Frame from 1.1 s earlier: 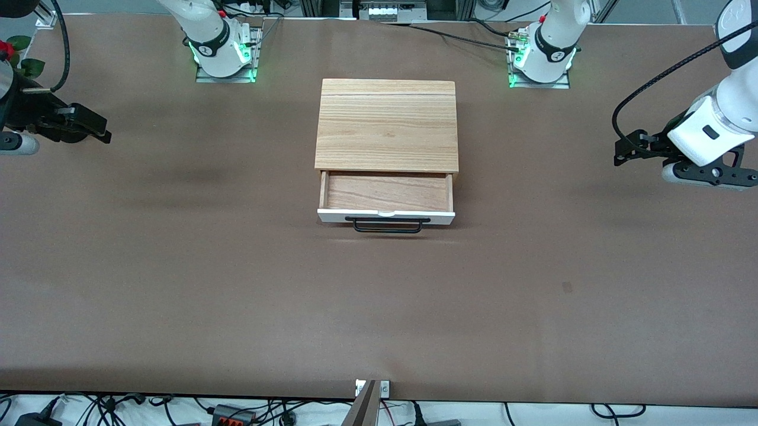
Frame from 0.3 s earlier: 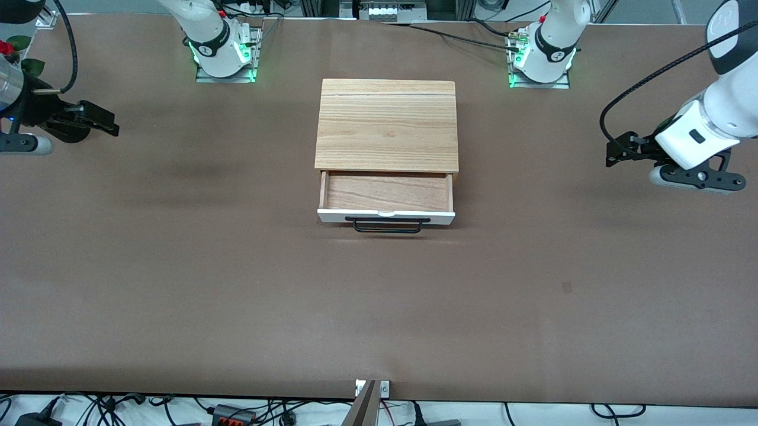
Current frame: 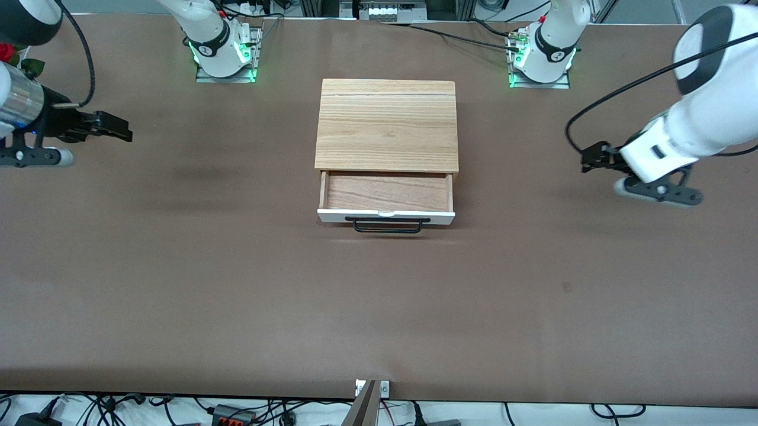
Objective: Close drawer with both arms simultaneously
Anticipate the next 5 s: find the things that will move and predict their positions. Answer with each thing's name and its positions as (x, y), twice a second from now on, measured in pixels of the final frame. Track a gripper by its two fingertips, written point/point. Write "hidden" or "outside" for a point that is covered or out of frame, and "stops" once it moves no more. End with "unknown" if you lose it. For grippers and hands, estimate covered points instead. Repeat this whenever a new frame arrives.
white-fronted wooden drawer: (386, 180) (386, 180) (386, 180) (386, 180) (386, 175) (386, 159) (386, 151) (386, 143) stops
left gripper: (131, 138)/(128, 125) (220, 175)/(216, 164) (294, 206)/(290, 196) (349, 226)/(346, 217) (358, 215)/(356, 206) (360, 199)/(358, 189) (361, 192)/(358, 183) (361, 186)/(359, 178) (361, 183)/(359, 175) (361, 181)/(359, 173) (320, 182)/(318, 173)
right gripper: (582, 170)/(583, 154) (514, 196)/(516, 186) (467, 219)/(472, 211) (426, 237)/(437, 225) (419, 232)/(430, 222) (418, 217)/(428, 207) (419, 206)/(429, 198) (419, 196)/(430, 188) (423, 196)/(434, 188) (435, 202)/(438, 196) (478, 212)/(479, 206)

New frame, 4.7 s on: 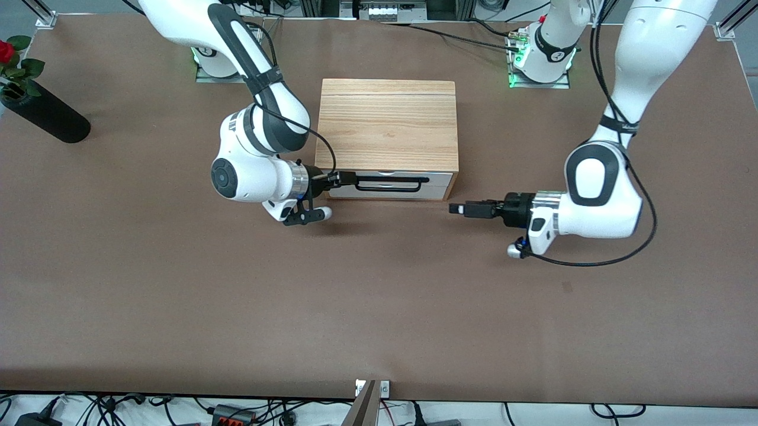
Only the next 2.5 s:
left gripper: (358, 182)/(355, 174) (292, 182)/(290, 172) (213, 166)/(211, 154) (136, 137)/(133, 121) (108, 132)/(104, 115) (109, 141)/(104, 124)
right gripper: (449, 211)/(450, 206) (499, 213)/(501, 207) (558, 209)/(560, 198) (613, 186)/(616, 170) (631, 163)/(631, 144) (625, 159)/(625, 138)

